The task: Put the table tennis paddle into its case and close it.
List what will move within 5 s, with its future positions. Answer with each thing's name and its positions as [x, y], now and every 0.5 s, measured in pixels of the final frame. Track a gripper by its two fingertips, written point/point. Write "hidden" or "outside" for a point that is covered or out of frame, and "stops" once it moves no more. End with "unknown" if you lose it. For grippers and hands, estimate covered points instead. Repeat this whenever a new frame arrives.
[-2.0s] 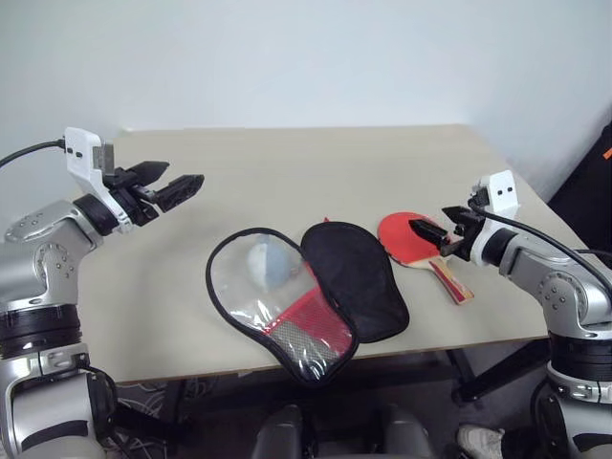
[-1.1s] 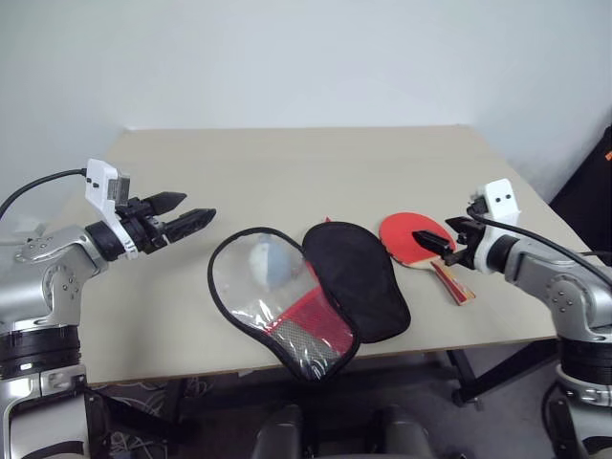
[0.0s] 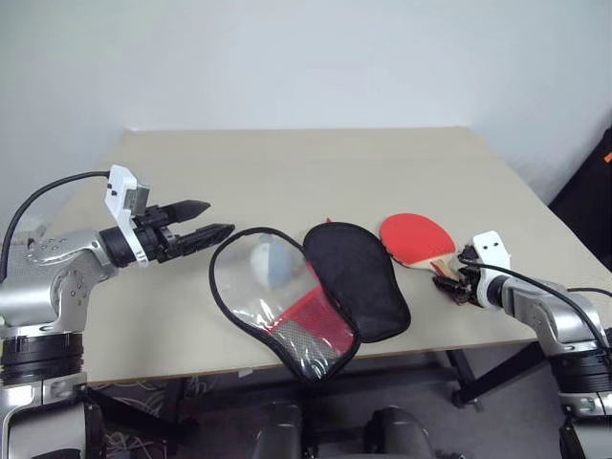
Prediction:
red table tennis paddle: [422, 250] [430, 240] [377, 231] [352, 252] [346, 259] [339, 266] [337, 269] [338, 269] [340, 270] [347, 270] [350, 271]
red and black paddle case: [308, 295] [308, 295] [306, 295] [298, 297] [297, 299] [295, 300] [296, 302] [299, 301] [306, 300] [322, 295] [356, 281]
blue and white plush keychain: [272, 262] [272, 262] [269, 263] [260, 266] [259, 268] [258, 269] [259, 269] [261, 269] [265, 268] [273, 265] [277, 260]
left gripper: [211, 205]/[235, 226] [213, 202]/[237, 223] [219, 207]/[242, 228] [218, 205]/[241, 226] [218, 206]/[241, 227] [217, 206]/[240, 227] [213, 209]/[235, 230] [202, 217]/[223, 237] [199, 241]/[213, 252] [263, 277]/[265, 281] [363, 254]/[364, 259]
right gripper: [432, 279]/[457, 257] [437, 268]/[451, 262] [387, 263]/[404, 258] [369, 281]/[383, 275] [366, 292]/[377, 279] [364, 302]/[371, 283] [374, 296]/[383, 272] [399, 271]/[417, 247] [426, 249]/[439, 234] [431, 237]/[433, 233] [438, 228]/[440, 224]

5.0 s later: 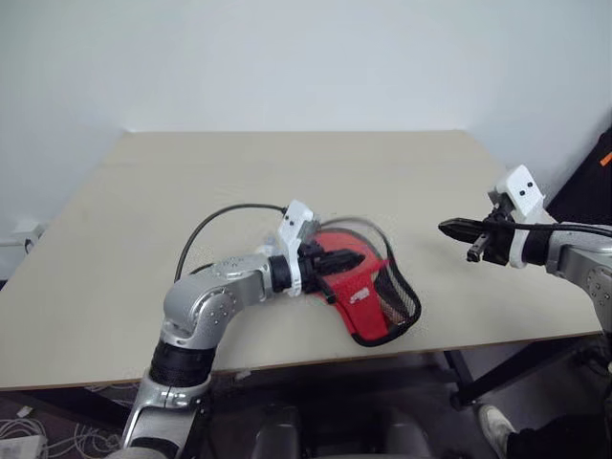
red table tennis paddle: [350, 271] [355, 270] [355, 270] [357, 270] [358, 270] [359, 270] [359, 272] [359, 286] [360, 311] [359, 309] [354, 308]
red and black paddle case: [356, 281] [361, 283] [361, 283] [363, 283] [365, 283] [366, 282] [366, 284] [368, 300] [368, 330] [364, 326] [358, 326]
blue and white plush keychain: [277, 260] [280, 259] [280, 259] [282, 259] [283, 259] [283, 260] [282, 260] [284, 263] [286, 273] [283, 270] [281, 270]
left gripper: [363, 254]/[364, 259] [348, 305]/[350, 311] [356, 323]/[358, 328] [358, 324]/[360, 330] [377, 317]/[379, 321] [375, 309]/[376, 313] [360, 312]/[362, 317] [357, 334]/[357, 340] [349, 365]/[348, 372] [351, 359]/[350, 366] [288, 319]/[299, 356]
right gripper: [438, 228]/[440, 224] [432, 235]/[434, 231] [427, 239]/[428, 235] [422, 241]/[424, 237] [413, 242]/[415, 238] [412, 238]/[414, 234] [410, 233]/[412, 229] [408, 233]/[409, 229] [400, 232]/[402, 228] [396, 233]/[398, 229] [390, 231]/[392, 228]

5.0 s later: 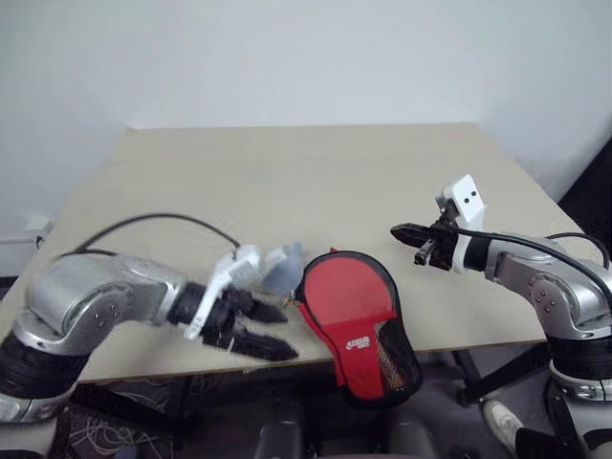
blue and white plush keychain: [281, 270] [269, 273] [270, 273] [277, 277] [279, 282] [267, 265] [293, 241] [330, 218] [357, 239] [351, 236] [339, 231]
left gripper: [288, 319]/[299, 356] [264, 213]/[286, 232] [252, 242]/[274, 251] [271, 262]/[287, 268] [278, 273]/[291, 279] [266, 258]/[274, 261] [292, 234]/[300, 237] [330, 212]/[337, 215] [354, 226]/[361, 242] [322, 207]/[339, 224] [317, 231]/[321, 237]
right gripper: [390, 231]/[392, 228] [353, 249]/[355, 245] [332, 282]/[334, 278] [323, 284]/[325, 280] [323, 284]/[325, 280] [324, 285]/[326, 281] [324, 285]/[326, 282] [324, 286]/[326, 282] [324, 287]/[326, 283] [330, 291]/[331, 288] [346, 265]/[366, 241]

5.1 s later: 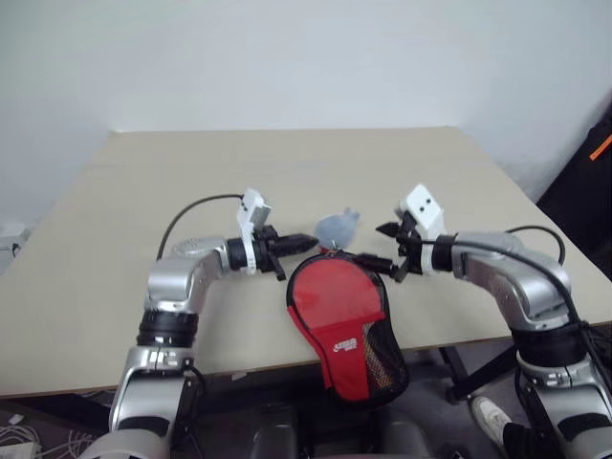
red table tennis paddle: [342, 309] [340, 310] [336, 311] [336, 311] [336, 312] [336, 311] [340, 309] [345, 311] [351, 315] [356, 320] [357, 321]
red and black paddle case: [346, 326] [344, 327] [339, 329] [339, 329] [339, 330] [339, 329] [342, 327] [346, 330] [350, 334] [353, 339] [354, 340]
blue and white plush keychain: [337, 230] [333, 231] [322, 232] [314, 238] [314, 240] [332, 222] [369, 216] [394, 227] [408, 235] [422, 244] [432, 259]
left gripper: [318, 238]/[318, 242] [352, 278]/[353, 282] [327, 301]/[328, 305] [326, 303]/[327, 307] [325, 303]/[326, 306] [325, 303]/[326, 307] [328, 303]/[329, 307] [337, 303]/[338, 306] [351, 301]/[351, 305] [364, 300]/[365, 304] [364, 302]/[364, 306]
right gripper: [350, 258]/[375, 229] [334, 201]/[361, 172] [320, 213]/[338, 186] [304, 230]/[323, 206] [306, 237]/[320, 225] [328, 218]/[336, 211] [366, 211]/[373, 206] [391, 222]/[398, 218] [405, 231]/[412, 227] [419, 240]/[426, 236] [428, 255]/[435, 251]

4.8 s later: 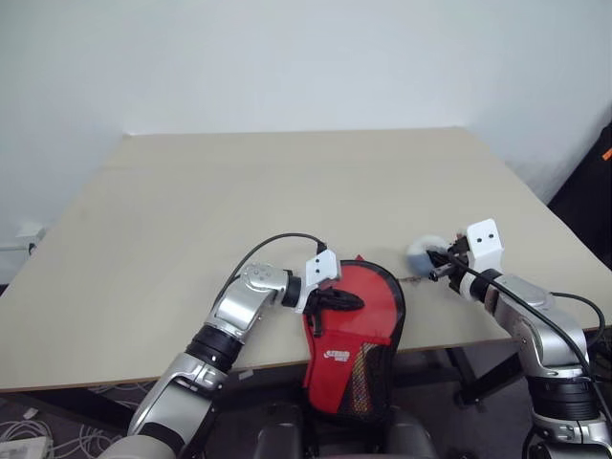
red table tennis paddle: [357, 320] [358, 321] [359, 322] [361, 324] [363, 326] [365, 327] [364, 328] [363, 328] [362, 333] stops
red and black paddle case: [354, 339] [355, 340] [357, 341] [359, 343] [361, 344] [362, 345] [360, 346] [360, 346] [356, 352] stops
blue and white plush keychain: [429, 256] [436, 262] [443, 285] [441, 311] [439, 338] [437, 360] [428, 375] [419, 383] [406, 419] [404, 414] [389, 406]
left gripper: [364, 301]/[364, 305] [364, 304]/[364, 308] [364, 306]/[364, 310] [365, 305]/[365, 308] [366, 303]/[366, 307] [367, 302]/[367, 306] [366, 302]/[366, 306] [366, 302]/[366, 306] [366, 302]/[366, 306] [366, 301]/[366, 304] [357, 291]/[362, 297]
right gripper: [426, 253]/[432, 249] [432, 257]/[439, 254] [437, 281]/[449, 275] [436, 311]/[449, 301] [436, 341]/[449, 327] [435, 367]/[449, 350] [428, 386]/[440, 366] [419, 394]/[430, 375] [414, 431]/[419, 410] [407, 423]/[414, 400] [395, 330]/[414, 300]

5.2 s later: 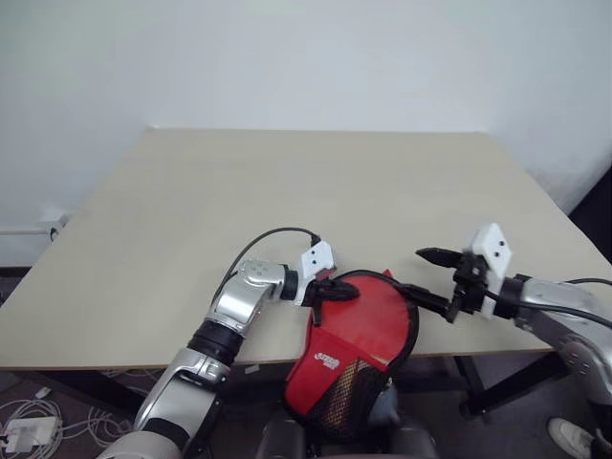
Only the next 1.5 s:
red table tennis paddle: [360, 335] [354, 335] [346, 332] [338, 279]
red and black paddle case: [352, 354] [347, 354] [341, 351] [334, 293]
blue and white plush keychain: [381, 404] [392, 394] [390, 397] [381, 377]
left gripper: [352, 286]/[360, 294] [327, 240]/[343, 265] [309, 243]/[327, 265] [309, 249]/[329, 271]
right gripper: [390, 285]/[415, 252] [376, 302]/[397, 286] [379, 290]/[386, 283] [368, 244]/[376, 238]

